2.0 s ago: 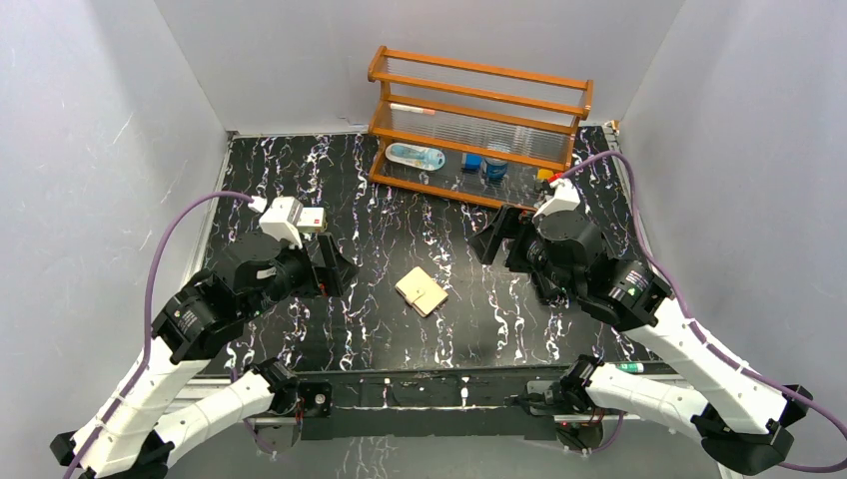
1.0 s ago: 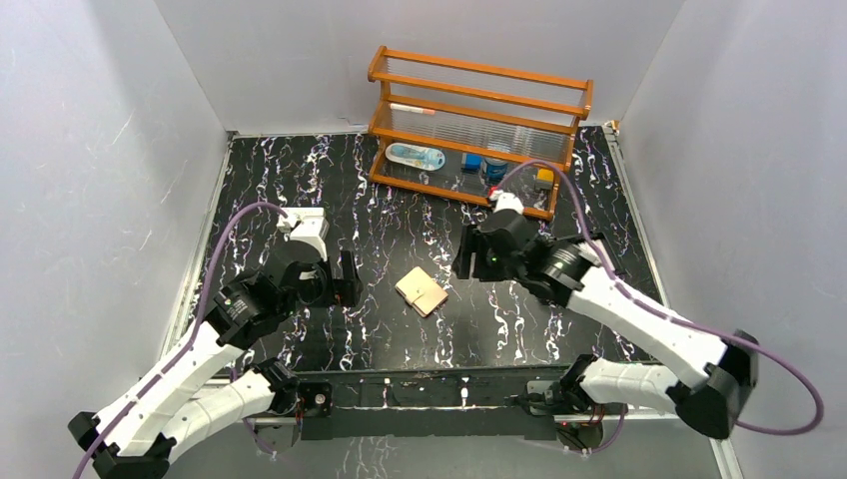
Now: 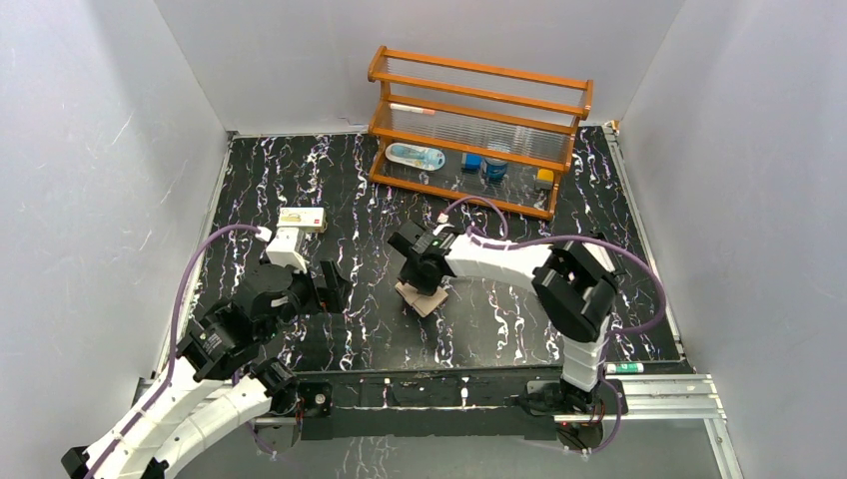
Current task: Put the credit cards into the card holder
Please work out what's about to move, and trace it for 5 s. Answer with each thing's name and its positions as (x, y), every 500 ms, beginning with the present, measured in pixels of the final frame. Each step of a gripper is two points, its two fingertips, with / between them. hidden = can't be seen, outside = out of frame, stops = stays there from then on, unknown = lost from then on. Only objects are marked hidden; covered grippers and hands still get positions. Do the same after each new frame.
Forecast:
tan card holder: (421, 291) (422, 291) (422, 291) (424, 291) (430, 294) (429, 290) (420, 304) (414, 313) (414, 315) (418, 315) (422, 315)
robot's left gripper: (310, 279)/(351, 281) (309, 279)/(350, 280) (308, 279)/(349, 280) (308, 280)/(349, 280) (338, 280)/(376, 284) (362, 286)/(394, 284) (356, 311)/(384, 303) (359, 312)/(390, 301) (365, 322)/(392, 312) (382, 319)/(384, 318) (385, 307)/(396, 306)
robot's right gripper: (406, 283)/(419, 290) (413, 285)/(428, 294) (415, 288)/(426, 295) (430, 287)/(430, 287) (436, 264)/(436, 264) (427, 261)/(427, 261) (396, 291)/(409, 293) (387, 314)/(403, 316) (382, 327)/(397, 328) (398, 309)/(416, 308) (426, 301)/(446, 305)

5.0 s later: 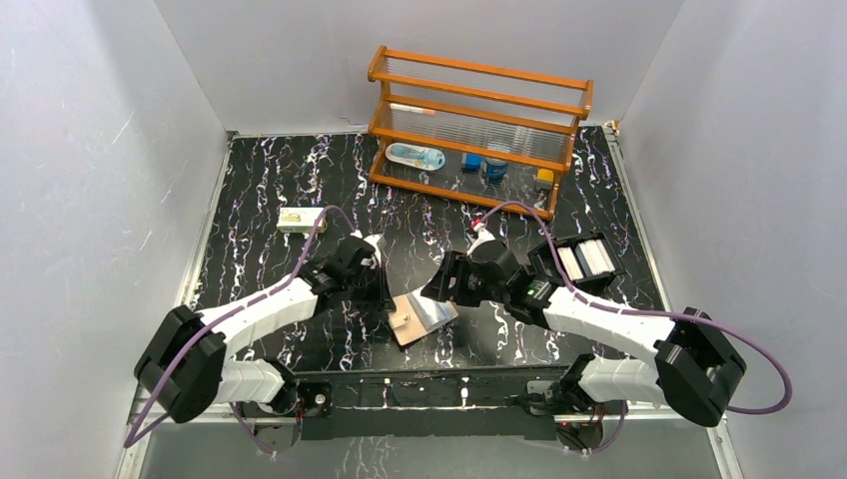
robot's left gripper: (392, 307)/(394, 307) (388, 307)/(392, 307) (390, 309)/(392, 309) (395, 302)/(404, 301) (391, 301)/(409, 295) (393, 309)/(401, 307) (392, 310)/(397, 308) (392, 310)/(397, 308) (392, 310)/(397, 308) (392, 309)/(397, 308) (393, 297)/(400, 295)
robot's right gripper: (422, 293)/(442, 296) (423, 307)/(443, 311) (419, 307)/(440, 312) (400, 304)/(415, 309) (388, 314)/(402, 319) (399, 312)/(417, 315) (422, 305)/(446, 306) (427, 310)/(451, 311) (429, 308)/(454, 308) (417, 309)/(441, 309) (408, 310)/(428, 312)

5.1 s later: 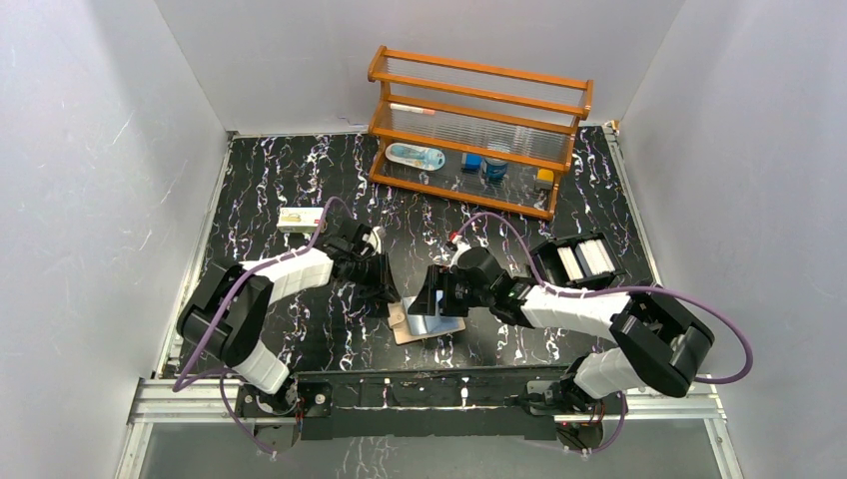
robot's right gripper: (409, 309)/(430, 311) (398, 310)/(415, 314) (406, 316)/(415, 318) (410, 318)/(418, 320) (425, 285)/(439, 286) (508, 242)/(528, 244) (554, 257)/(575, 252) (564, 267)/(583, 261) (576, 260)/(586, 257) (580, 257)/(584, 256) (572, 252)/(572, 252)

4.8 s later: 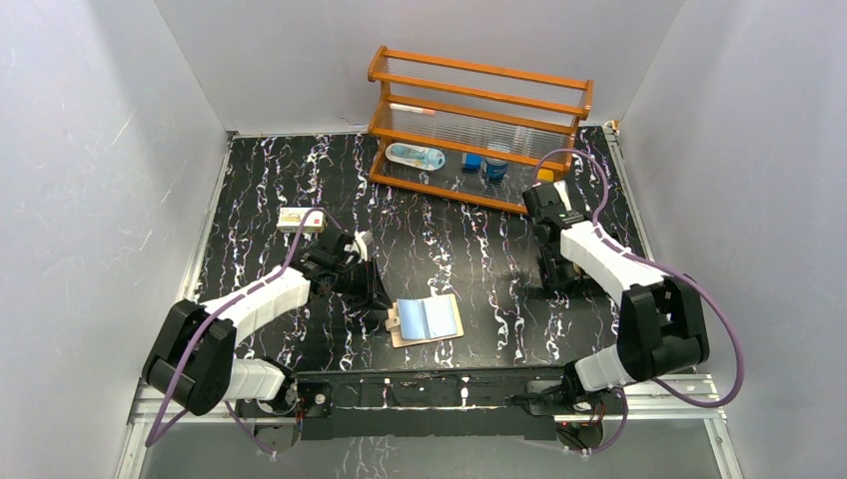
orange credit card: hidden (541, 243) (480, 272) (441, 296) (431, 307) (431, 312) stops
robot's right gripper: (574, 253)/(574, 253) (547, 242)/(547, 242) (481, 272)/(481, 272) (436, 299)/(436, 299) (436, 308)/(436, 308) (441, 313)/(441, 313) (438, 313)/(438, 313) (436, 317)/(436, 317) (432, 321)/(432, 321) (426, 315)/(435, 317) (434, 313)/(447, 315)

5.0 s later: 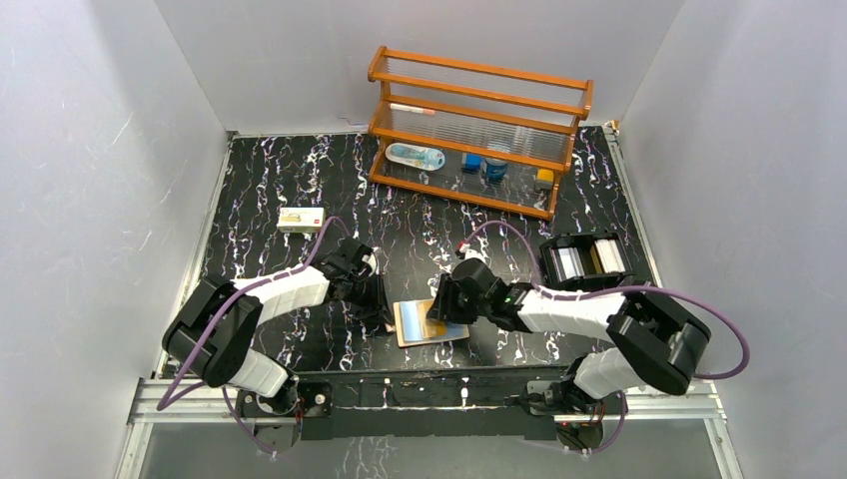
orange credit card: (431, 319) (425, 320) (420, 320) (423, 320) (415, 321) stops
robot's left gripper: (391, 322)/(392, 322) (392, 322)/(393, 322) (392, 322)/(393, 322) (392, 323)/(394, 322) (392, 323)/(394, 322) (392, 322)/(393, 322) (389, 322)/(391, 321) (389, 322)/(390, 321) (384, 321)/(387, 320) (376, 301)/(394, 300) (374, 287)/(392, 289)
robot's right gripper: (428, 315)/(441, 316) (418, 318)/(429, 318) (418, 320)/(430, 319) (420, 317)/(434, 316) (416, 319)/(424, 319) (418, 314)/(430, 313) (433, 309)/(445, 309) (454, 313)/(461, 312) (470, 299)/(479, 298) (532, 236)/(548, 236) (594, 243)/(613, 242)

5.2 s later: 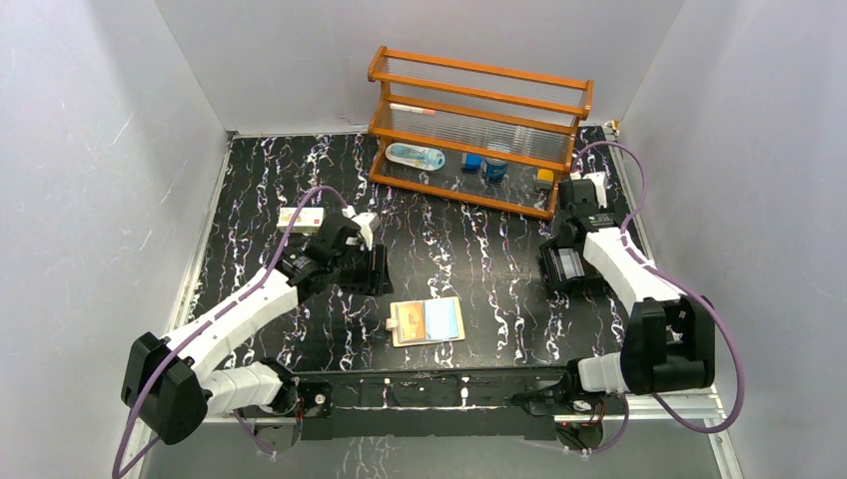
orange credit card with black stripe: hidden hidden hidden hidden hidden (506, 230) (447, 256) (424, 263) (415, 270) (405, 303) (408, 311)
robot's left gripper: (373, 288)/(392, 290) (370, 291)/(389, 295) (370, 291)/(389, 295) (369, 292)/(389, 295) (373, 295)/(393, 297) (396, 275)/(407, 272) (408, 263)/(417, 258) (417, 259)/(418, 258) (403, 276)/(404, 275) (401, 303)/(402, 303) (403, 308)/(405, 307)
robot's right gripper: (595, 244)/(614, 243) (592, 254)/(609, 251) (601, 252)/(609, 250) (603, 249)/(603, 249) (587, 232)/(587, 232) (512, 225)/(512, 225) (450, 250)/(450, 250) (437, 253)/(437, 253) (445, 268)/(450, 269) (440, 307)/(457, 307) (447, 313)/(460, 311)

